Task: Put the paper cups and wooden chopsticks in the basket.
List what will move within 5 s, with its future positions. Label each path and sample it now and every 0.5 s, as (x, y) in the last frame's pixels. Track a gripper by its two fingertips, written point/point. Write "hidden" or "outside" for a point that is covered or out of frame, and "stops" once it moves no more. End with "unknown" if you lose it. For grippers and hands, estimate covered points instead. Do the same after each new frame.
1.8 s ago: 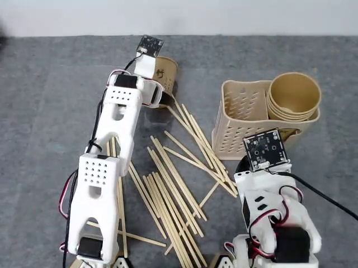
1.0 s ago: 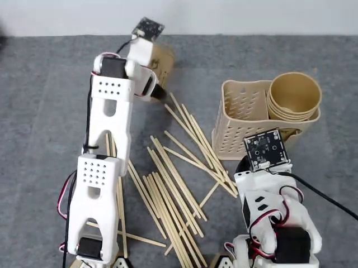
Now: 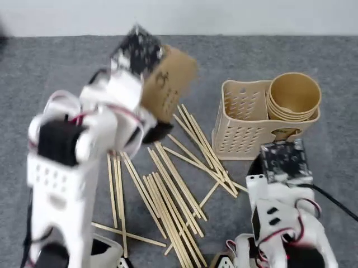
brown paper cup: (166, 85) (159, 128) (157, 138) (156, 148) (157, 154) (162, 157) (161, 157) (161, 157) (168, 140) (199, 112) (254, 92)
left gripper: (140, 116)/(173, 127) (133, 151)/(167, 167) (132, 154)/(166, 175) (130, 157)/(165, 183) (132, 159)/(166, 189) (138, 160)/(169, 195) (136, 162)/(171, 191) (135, 164)/(170, 192) (128, 153)/(163, 181) (121, 148)/(160, 180) (97, 145)/(141, 169)
right gripper: (257, 156)/(265, 154) (242, 160)/(249, 156) (213, 169)/(222, 158) (184, 178)/(194, 160) (172, 178)/(185, 153) (171, 173)/(189, 138) (160, 165)/(179, 137) (160, 164)/(177, 140) (165, 154)/(183, 132) (188, 138)/(208, 121) (238, 120)/(260, 105)

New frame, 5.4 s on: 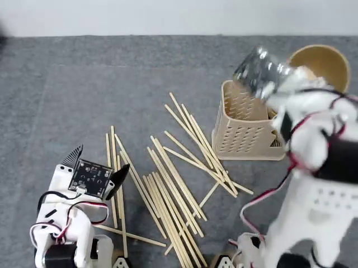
brown paper cup: (313, 78) (307, 84) (300, 89) (295, 96) stops
wooden chopstick: (181, 179) (181, 179) (181, 179) (181, 179) (181, 179) (181, 179) (181, 179) (180, 175) (179, 174) (189, 144) (208, 110)
wooden chopstick: (176, 177) (176, 177) (176, 177) (176, 177) (176, 177) (176, 177) (176, 177) (176, 176) (176, 177) (186, 144) (204, 107)
left gripper: (83, 145)/(130, 164) (83, 145)/(130, 163) (83, 145)/(130, 163) (80, 145)/(126, 160) (69, 148)/(104, 152) (71, 158)/(84, 157) (77, 162)/(87, 161) stops
right gripper: (292, 105)/(313, 90) (288, 106)/(310, 91) (284, 107)/(306, 92) (271, 109)/(303, 90) (235, 121)/(261, 104) (185, 154)/(204, 142) (169, 171)/(185, 162) (166, 167)/(177, 161) (167, 165)/(172, 161) (178, 128)/(183, 125) (197, 80)/(204, 77)

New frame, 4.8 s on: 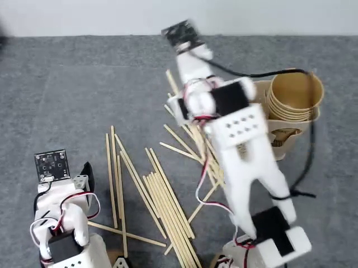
wooden chopstick: (196, 126) (227, 87) (249, 60) (247, 82) (240, 102) (234, 111) stops
wooden chopstick: (191, 124) (223, 81) (245, 56) (242, 79) (233, 99) (228, 104) stops
right gripper: (184, 106)/(190, 103) (216, 40)/(225, 38) (248, 20)/(257, 21) (251, 40)/(269, 42) (222, 85)/(245, 82) (181, 138)/(201, 127) (162, 163)/(178, 154) (155, 170)/(169, 162) (150, 172)/(163, 165) (152, 170)/(161, 165) (153, 161)/(160, 157)

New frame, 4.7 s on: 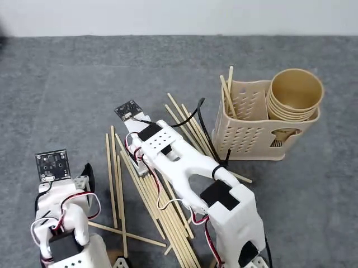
wooden chopstick: (172, 193) (175, 182) (178, 170) (200, 130) (234, 70) (241, 74) (239, 94) (235, 109) stops
wooden chopstick: (167, 192) (170, 181) (173, 170) (195, 130) (230, 70) (238, 73) (235, 93) (231, 109) stops
right gripper: (153, 169)/(160, 165) (153, 155)/(160, 151) (153, 142)/(160, 137) (175, 93)/(185, 89) (219, 21)/(232, 18) (232, 34)/(244, 32) (233, 55)/(249, 51) (212, 91)/(234, 83) (171, 164)/(190, 153) (154, 190)/(169, 181) (152, 191)/(164, 183)

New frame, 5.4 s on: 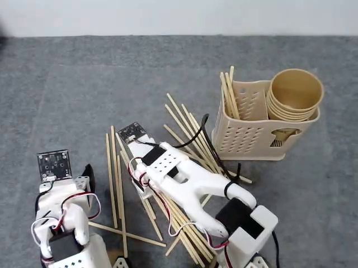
wooden chopstick: (182, 216) (185, 203) (188, 190) (189, 184) (190, 184) (190, 183) (190, 183) (190, 183) (190, 183) (190, 183) (188, 186)
wooden chopstick: (180, 217) (178, 204) (176, 191) (191, 161) (217, 120) (244, 79) (247, 81) (236, 107) stops
wooden chopstick: (178, 219) (176, 205) (173, 190) (188, 160) (215, 118) (242, 77) (242, 80) (228, 107) stops
wooden chopstick: (175, 223) (180, 213) (186, 203) (189, 199) stops
wooden chopstick: (170, 221) (167, 221) (164, 221) (157, 222) (148, 224) (138, 226) stops
right gripper: (151, 192)/(160, 185) (153, 178)/(161, 173) (155, 165)/(162, 160) (176, 131)/(184, 127) (210, 83)/(219, 81) (244, 35)/(255, 34) (250, 36)/(266, 35) (230, 74)/(252, 69) (187, 133)/(207, 124) (169, 182)/(183, 169) (162, 186)/(172, 175)

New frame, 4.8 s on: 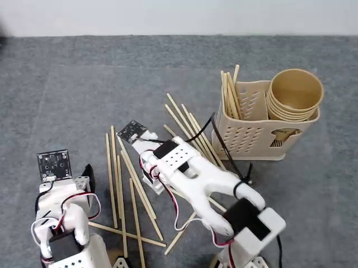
wooden chopstick: (190, 183) (185, 190) (181, 194) (180, 179) (192, 119) (222, 68) (243, 56) (240, 77) (237, 99) (235, 107) (235, 107)
wooden chopstick: (189, 199) (185, 197) (180, 197) (177, 181) (189, 121) (219, 70) (240, 58) (236, 82) (233, 106) (232, 116) (232, 116)
right gripper: (163, 188)/(175, 174) (162, 184)/(169, 176) (160, 178)/(165, 173) (155, 158)/(161, 153) (171, 90)/(181, 85) (208, 39)/(221, 35) (233, 33)/(246, 31) (213, 70)/(229, 64) (193, 106)/(212, 97) (178, 150)/(196, 136) (177, 159)/(192, 148)

